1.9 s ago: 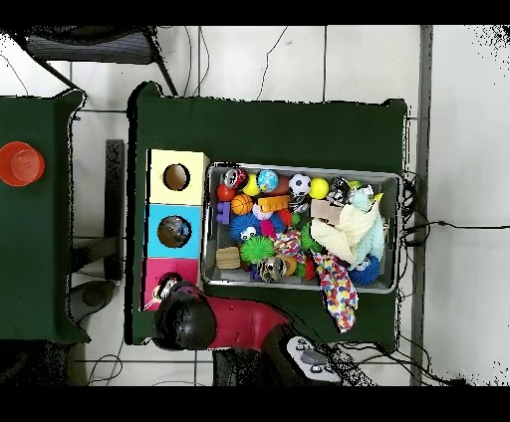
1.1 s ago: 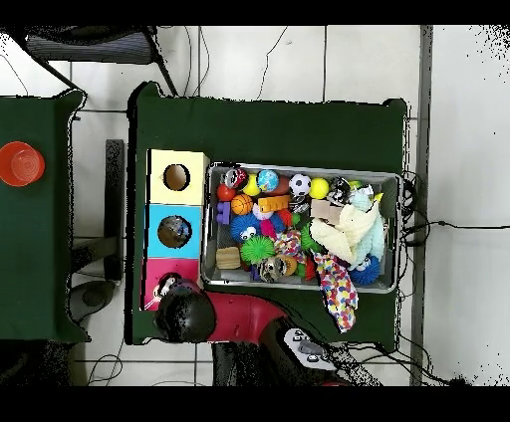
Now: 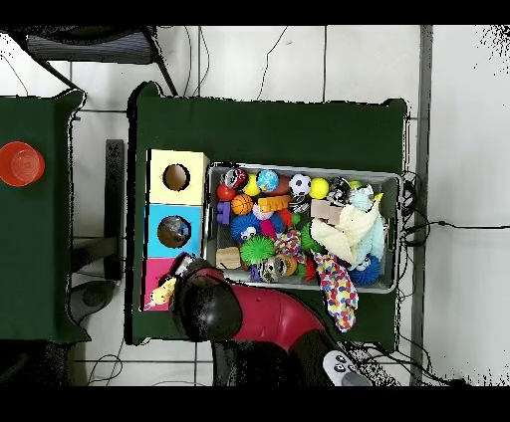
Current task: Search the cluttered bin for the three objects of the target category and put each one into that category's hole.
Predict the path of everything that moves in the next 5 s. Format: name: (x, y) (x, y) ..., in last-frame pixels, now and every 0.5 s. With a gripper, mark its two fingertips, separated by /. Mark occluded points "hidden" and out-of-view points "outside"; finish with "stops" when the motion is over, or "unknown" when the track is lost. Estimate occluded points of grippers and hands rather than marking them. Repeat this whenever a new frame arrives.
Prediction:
gripper: (195, 260)/(195, 260) (185, 269)/(185, 269) (176, 291)/(176, 291) (177, 303)/(177, 303) (172, 309)/(172, 309) (162, 315)/(162, 315) (158, 316)/(158, 316) (155, 319)/(155, 319) (157, 323)/(157, 323) (158, 322)/(158, 322) (159, 318)/(159, 318)

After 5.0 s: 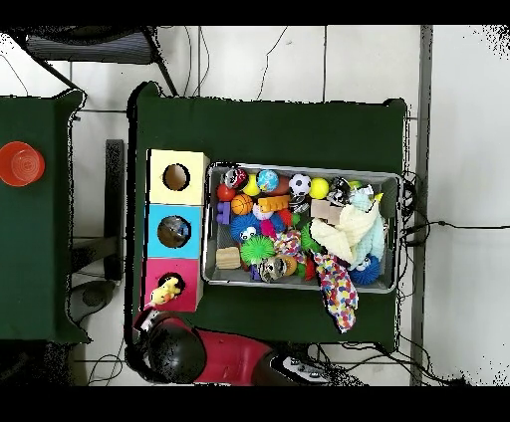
gripper: (159, 318)/(159, 318) (167, 312)/(167, 312) (168, 309)/(168, 309) (168, 309)/(168, 309) (169, 315)/(169, 315) (167, 313)/(167, 313) (158, 315)/(158, 315) (155, 317)/(155, 317) (155, 315)/(155, 315) (156, 311)/(156, 311) (158, 304)/(158, 304)

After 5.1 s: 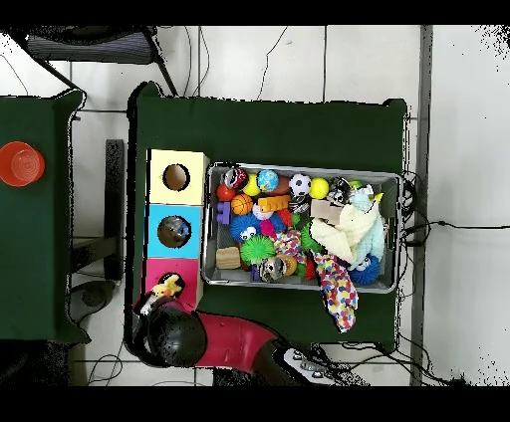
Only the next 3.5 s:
gripper: (159, 303)/(159, 303) (163, 299)/(163, 299) (169, 299)/(169, 299) (178, 294)/(178, 294) (184, 285)/(184, 285) (182, 292)/(182, 292) (187, 295)/(187, 295) (205, 292)/(205, 292)

